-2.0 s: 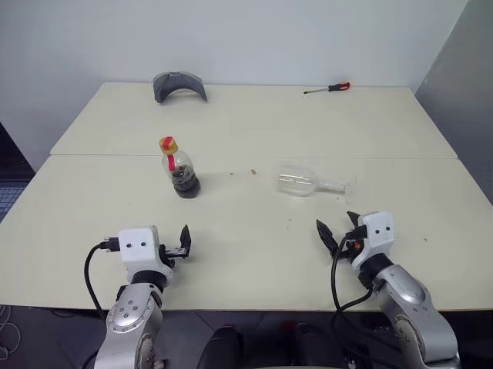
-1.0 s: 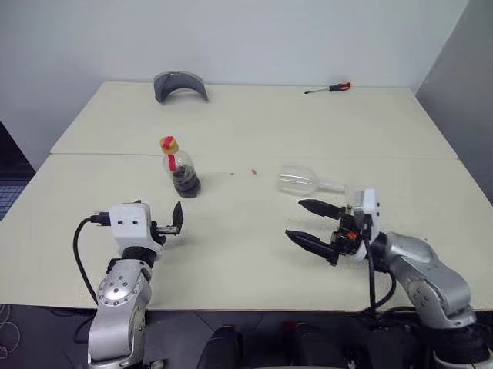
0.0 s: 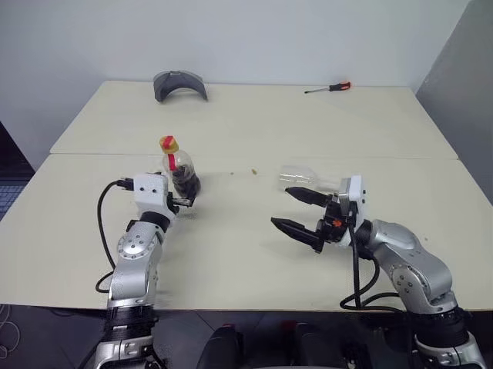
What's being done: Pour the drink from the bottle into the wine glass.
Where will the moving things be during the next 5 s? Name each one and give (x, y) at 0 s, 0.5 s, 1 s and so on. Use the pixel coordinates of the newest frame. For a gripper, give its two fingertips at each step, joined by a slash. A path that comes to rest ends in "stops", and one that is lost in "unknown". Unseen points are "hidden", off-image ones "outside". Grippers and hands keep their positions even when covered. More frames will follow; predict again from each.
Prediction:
plastic bottle with dark drink: (182, 172) (182, 172) (182, 170) (187, 170) (214, 173) (233, 178) (239, 181) (240, 181) (240, 181) (243, 181) (245, 180)
yellow bottle cap with red tape: (169, 144) (169, 144) (171, 141) (177, 140) (205, 142) (227, 147) (236, 151) (237, 153) (238, 153) (241, 152) (242, 151)
left gripper: (159, 172)/(196, 176) (166, 163)/(201, 166) (170, 159)/(199, 161) (177, 159)/(204, 161) (208, 163)/(232, 171) (231, 168)/(250, 178) (239, 170)/(257, 180) (239, 170)/(257, 181) (240, 169)/(257, 180) (243, 170)/(260, 181) (244, 168)/(261, 179)
right gripper: (270, 219)/(285, 189) (268, 210)/(283, 182) (269, 207)/(284, 180) (266, 195)/(282, 168) (242, 173)/(258, 149) (220, 157)/(238, 133) (215, 148)/(228, 131) (222, 143)/(226, 137) (220, 146)/(226, 135) (220, 153)/(228, 139) (219, 146)/(228, 133)

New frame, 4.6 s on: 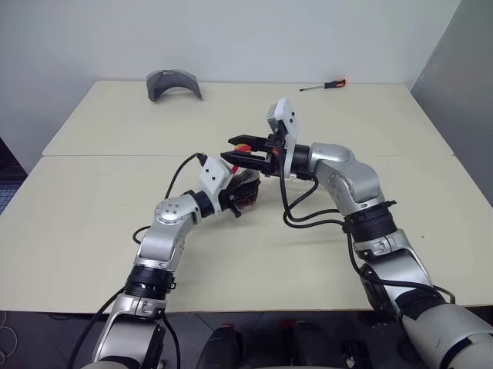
plastic bottle with dark drink: (244, 181) (245, 180) (246, 179) (244, 180) (237, 195) (225, 208) (216, 193) (221, 181) (223, 177) (224, 181) (224, 203)
yellow bottle cap with red tape: (242, 152) (242, 151) (242, 151) (241, 151) (233, 161) (218, 170) (206, 157) (212, 146) (215, 143) (217, 146) (216, 167)
left gripper: (243, 170)/(260, 181) (245, 168)/(261, 178) (245, 167)/(262, 178) (244, 168)/(261, 179) (243, 184)/(259, 198) (237, 199)/(251, 214) (223, 182)/(238, 194) (225, 170)/(242, 183) (226, 167)/(243, 180) (228, 170)/(244, 183) (233, 192)/(246, 206)
right gripper: (220, 155)/(228, 141) (219, 144)/(227, 131) (217, 143)/(225, 131) (218, 145)/(224, 133) (209, 160)/(207, 145) (203, 175)/(199, 152) (223, 157)/(234, 130) (204, 150)/(222, 121) (187, 148)/(204, 121) (192, 147)/(197, 134) (195, 176)/(192, 161)

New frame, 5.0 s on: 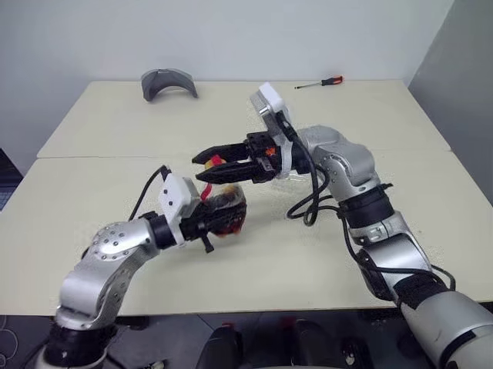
plastic bottle with dark drink: (224, 203) (213, 210) (225, 214) (217, 198) (219, 190) (221, 181) (223, 180) stops
yellow bottle cap with red tape: (216, 167) (205, 172) (217, 180) (211, 165) (213, 156) (215, 148) (216, 146) (218, 144) stops
left gripper: (233, 192)/(246, 206) (226, 201)/(239, 215) (235, 204)/(249, 219) (225, 188)/(240, 201) (225, 180)/(241, 193) (224, 171)/(241, 184) (226, 170)/(243, 182) stops
right gripper: (195, 176)/(192, 161) (186, 185)/(178, 168) (226, 188)/(214, 148) (226, 167)/(227, 132) (224, 152)/(233, 119) (222, 136)/(238, 107) (226, 140)/(242, 110) (206, 151)/(221, 118) (194, 150)/(210, 115) (198, 144)/(215, 111) (214, 144)/(230, 111)

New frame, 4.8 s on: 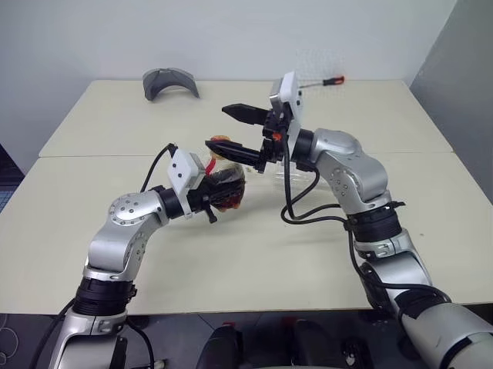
plastic bottle with dark drink: (226, 179) (226, 179) (226, 178) (227, 178) (227, 178) (228, 179) (228, 179) (236, 205) (238, 212) (238, 205) (242, 204)
yellow bottle cap with red tape: (220, 146) (220, 145) (221, 145) (222, 145) (222, 145) (223, 145) (223, 146) (235, 144) (297, 170) (332, 194) (333, 205)
left gripper: (228, 169)/(246, 181) (228, 169)/(246, 181) (229, 168)/(246, 180) (229, 168)/(247, 180) (230, 168)/(247, 181) (230, 169)/(248, 181) (231, 169)/(249, 181) (243, 197)/(257, 210) (247, 206)/(260, 218) (247, 198)/(261, 211) (251, 197)/(264, 209)
right gripper: (205, 142)/(221, 109) (228, 145)/(243, 114) (245, 153)/(258, 123) (218, 152)/(230, 120) (205, 151)/(217, 118) (205, 146)/(212, 125) (206, 143)/(210, 129) (221, 146)/(220, 130) (283, 170)/(286, 158) (316, 190)/(329, 181) (314, 197)/(336, 189)

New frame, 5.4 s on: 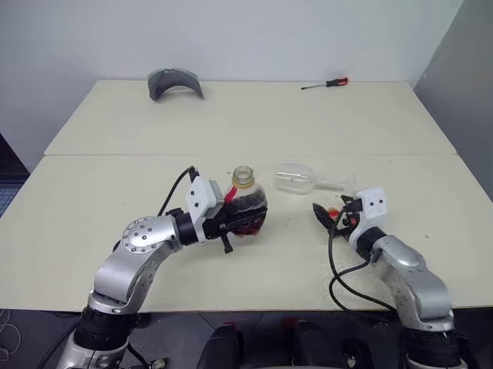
plastic bottle with dark drink: (246, 203) (204, 190) (156, 172) (135, 163) (149, 169) (151, 170) (157, 168) (149, 170) stops
left gripper: (254, 196)/(267, 208) (206, 183)/(223, 191) (151, 165)/(173, 168) (126, 157)/(150, 158) (137, 165)/(166, 168) (149, 188)/(185, 197) (204, 211)/(229, 232) (254, 210)/(269, 241) (260, 211)/(277, 238) (263, 208)/(281, 236) (266, 205)/(284, 233)
right gripper: (313, 203)/(341, 195) (282, 201)/(306, 184) (244, 194)/(263, 168) (221, 188)/(237, 157) (220, 185)/(238, 155) (242, 189)/(259, 160) (291, 198)/(309, 168) (329, 198)/(348, 168) (327, 193)/(344, 164) (324, 191)/(337, 163) (320, 190)/(329, 163)

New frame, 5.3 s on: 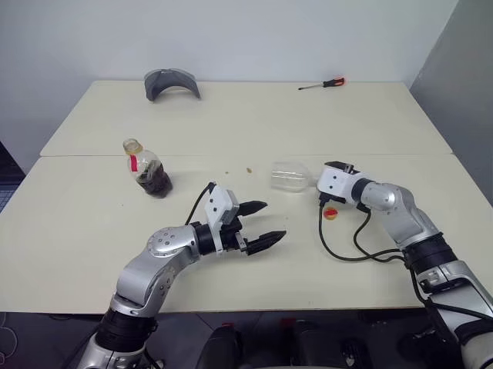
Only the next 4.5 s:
clear wine glass: (306, 179) (306, 175) (261, 123) (234, 143) (232, 155) (237, 158) (234, 160) stops
left gripper: (268, 204)/(287, 231) (268, 203)/(287, 230) (229, 212)/(255, 231) (177, 217)/(215, 228) (164, 221)/(205, 231) (162, 219)/(203, 228) (160, 217)/(202, 226) (156, 215)/(197, 224) (159, 211)/(200, 221) (143, 212)/(185, 216)
right gripper: (317, 189)/(324, 163) (319, 183)/(323, 174) (269, 146)/(276, 141) (238, 164)/(246, 160) (233, 174)/(242, 170) (233, 178)/(242, 174) (224, 181)/(235, 177) (226, 180)/(237, 175) (230, 192)/(249, 177) (255, 209)/(273, 186)

